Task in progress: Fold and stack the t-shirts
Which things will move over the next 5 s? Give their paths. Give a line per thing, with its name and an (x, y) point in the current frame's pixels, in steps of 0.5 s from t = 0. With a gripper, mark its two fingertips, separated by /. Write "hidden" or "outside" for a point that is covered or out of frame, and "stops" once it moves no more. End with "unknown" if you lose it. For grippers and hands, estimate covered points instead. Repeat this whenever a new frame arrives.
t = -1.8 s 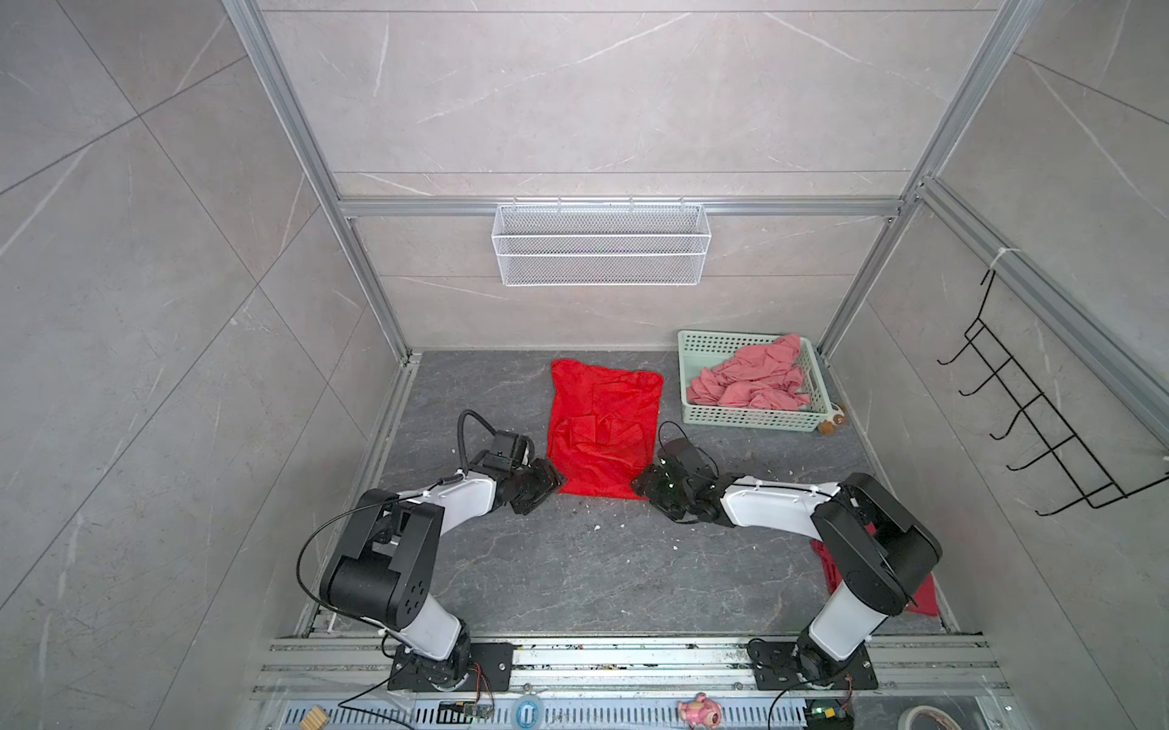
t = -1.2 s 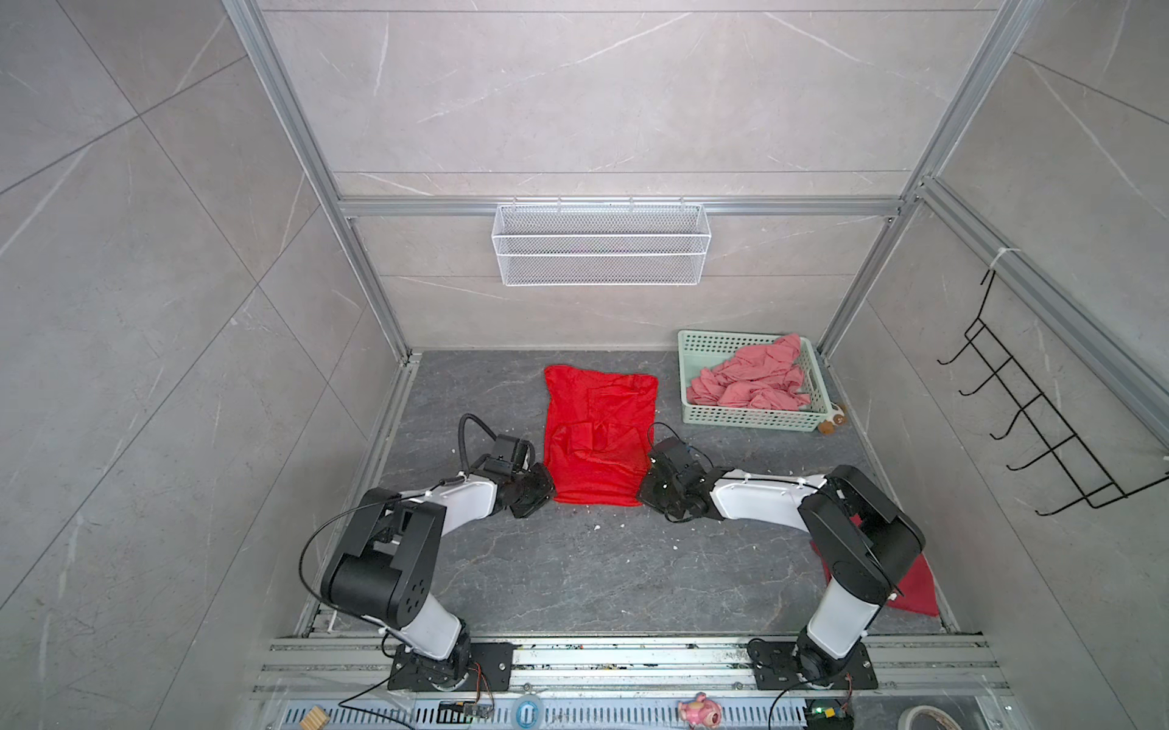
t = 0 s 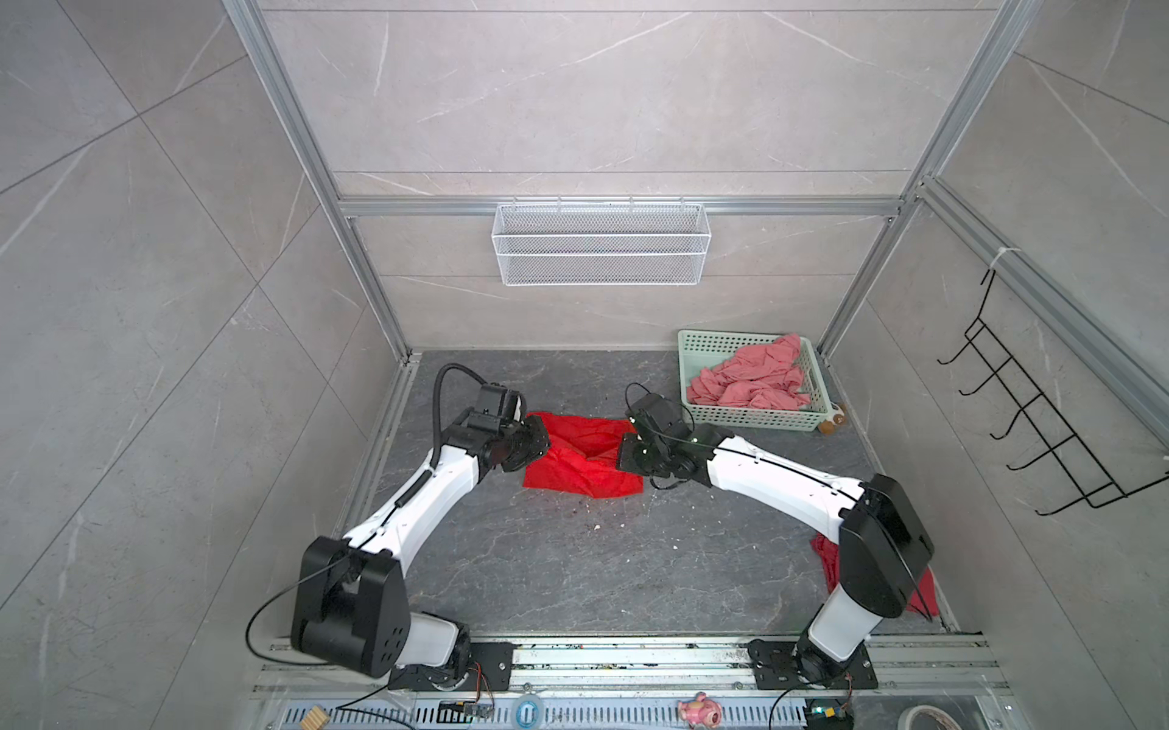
bright red t-shirt: (584, 454) (581, 440) (581, 431) (581, 434) (581, 436) (582, 443) (586, 460) (585, 461) (592, 456) (609, 447) (619, 441)
robot's left gripper: (547, 443)/(548, 443) (546, 406)/(548, 404) (530, 393)/(544, 380) (567, 392)/(582, 380) (558, 400)/(571, 387) (553, 414)/(566, 401) (534, 434)/(551, 418) (510, 493)/(539, 470) (541, 472)/(563, 456) (579, 475)/(581, 474) (598, 448)/(599, 447)
robot's right gripper: (623, 456)/(623, 456) (615, 414)/(624, 418) (624, 406)/(642, 414) (586, 392)/(603, 398) (608, 413)/(624, 418) (617, 413)/(633, 419) (624, 412)/(644, 414) (599, 445)/(621, 444) (599, 453)/(619, 449) (617, 444)/(639, 442) (631, 438)/(667, 452)

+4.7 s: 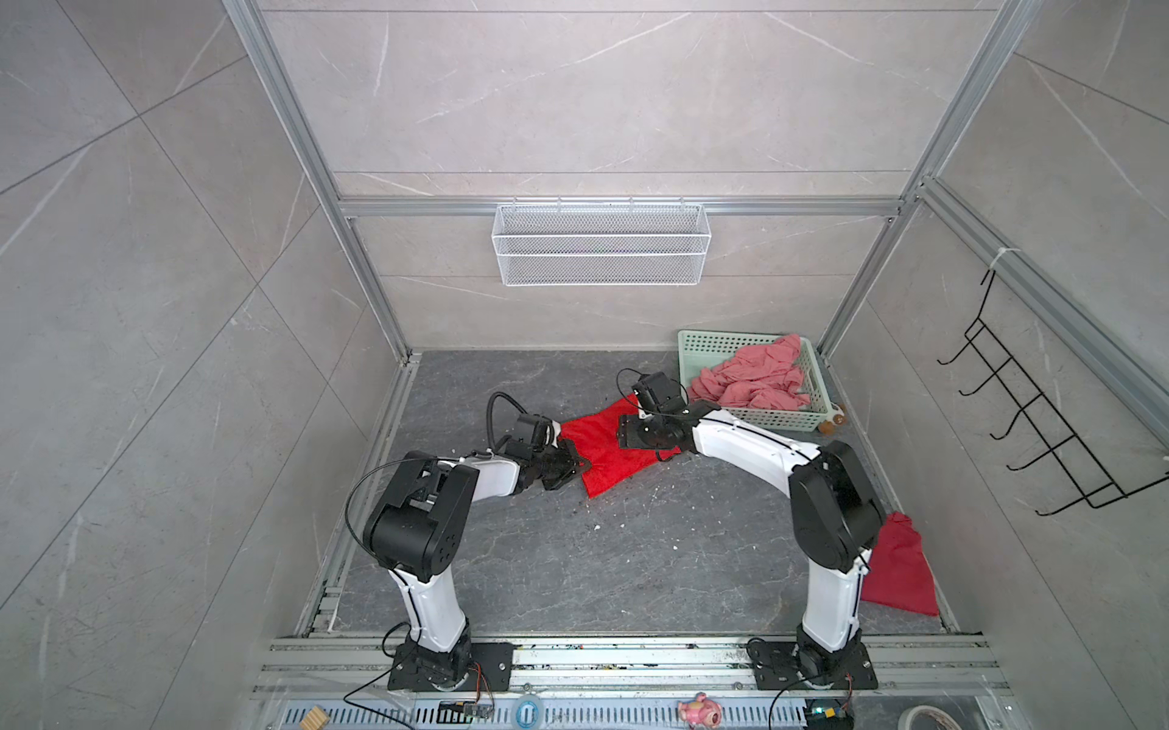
bright red t-shirt: (617, 443) (620, 439) (622, 435) (623, 433) (619, 438) (613, 451) (651, 478) (704, 499) (767, 486) (814, 495) (834, 503)
robot's left gripper: (589, 466)/(591, 465) (598, 444)/(599, 443) (599, 441)/(600, 440) (599, 440)/(599, 439) (597, 437)/(598, 436) (583, 470)/(587, 466) (554, 469)/(578, 454) (572, 459)/(594, 445) (581, 455)/(601, 440) (584, 452)/(604, 437) (589, 451)/(608, 436)
robot's right gripper: (618, 434)/(646, 434) (633, 449)/(660, 473) (626, 441)/(642, 471) (624, 442)/(633, 472) (618, 435)/(624, 460) (624, 456)/(625, 458) (665, 481)/(667, 483) (748, 490)/(750, 492) (813, 464)/(815, 467) (862, 473)/(864, 476) (892, 499)/(894, 503)

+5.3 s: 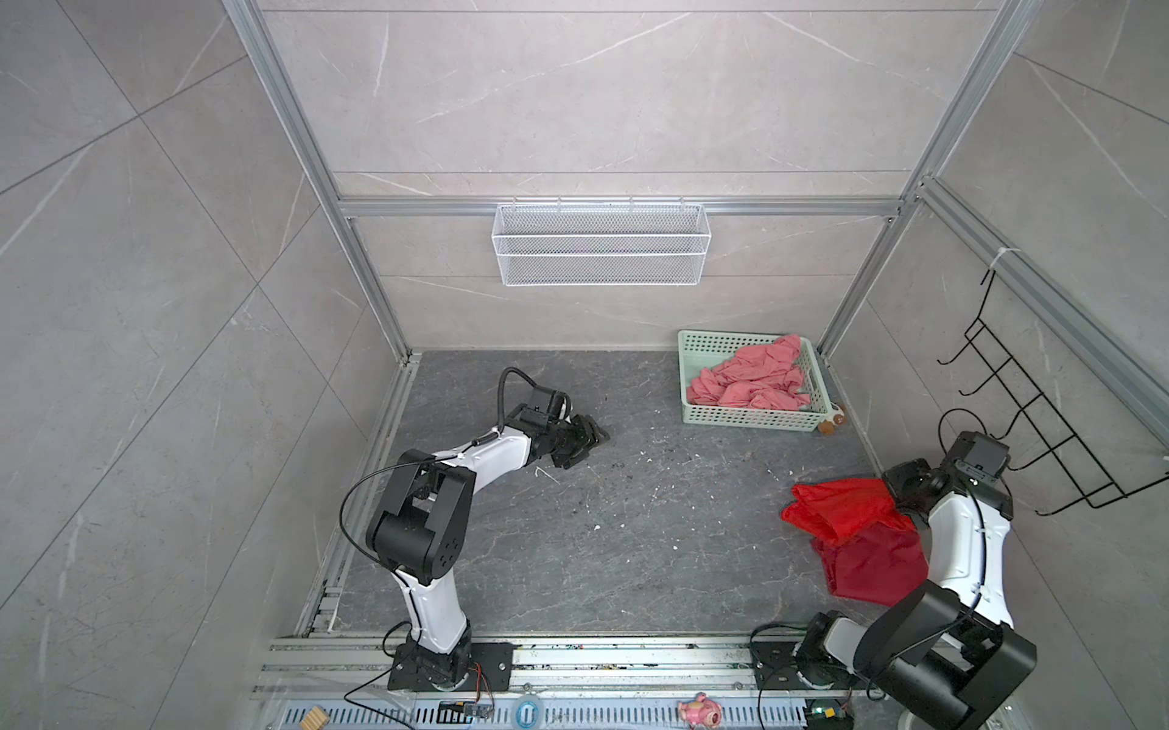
bright red t-shirt: (846, 507) (838, 518) (864, 549) (868, 557) (867, 557) (862, 555) (864, 519) (861, 511) (866, 511) (876, 510) (881, 508)
robot's left gripper: (590, 453)/(609, 438) (592, 452)/(611, 436) (592, 449)/(611, 434) (594, 451)/(611, 436) (596, 449)/(613, 433) (596, 449)/(613, 433) (596, 449)/(613, 433) (585, 443)/(604, 428) (510, 424)/(541, 409) (424, 462)/(470, 448) (427, 470)/(472, 459)
robot's right gripper: (897, 488)/(899, 491) (896, 521)/(898, 524) (911, 545)/(930, 576) (915, 539)/(929, 569) (885, 564)/(892, 579) (876, 571)/(883, 589) (874, 528)/(881, 547) (864, 506)/(877, 532) (825, 461)/(864, 494) (756, 445)/(805, 454) (747, 451)/(795, 457)

